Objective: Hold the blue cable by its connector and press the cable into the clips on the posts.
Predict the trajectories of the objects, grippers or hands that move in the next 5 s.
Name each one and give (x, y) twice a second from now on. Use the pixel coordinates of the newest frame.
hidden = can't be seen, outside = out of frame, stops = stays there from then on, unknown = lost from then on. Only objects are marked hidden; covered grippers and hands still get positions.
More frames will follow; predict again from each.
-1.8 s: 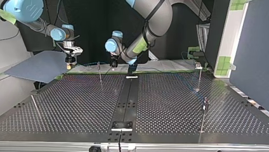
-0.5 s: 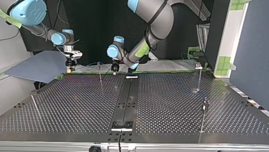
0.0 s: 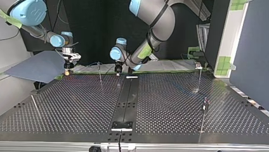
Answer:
blue cable: (142, 75) (141, 75) (140, 76) (140, 77) (140, 76) (141, 72) (142, 67) (142, 64) stops
robot's left gripper: (118, 75) (120, 75) (119, 77) (119, 79) (115, 78) (115, 73) (113, 67) (109, 62) (102, 57) (103, 58) (105, 58)

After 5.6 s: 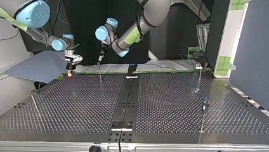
robot's left gripper: (101, 58) (102, 58) (103, 58) (100, 57) (106, 57) (111, 52) (116, 50) (121, 46) (128, 41) (133, 36) (138, 34)

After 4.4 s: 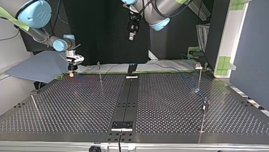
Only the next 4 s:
robot's left gripper: (132, 37) (136, 34) (143, 33) (150, 29) stops
robot's right gripper: (74, 74) (75, 74) (72, 77) (66, 78) (66, 80) stops

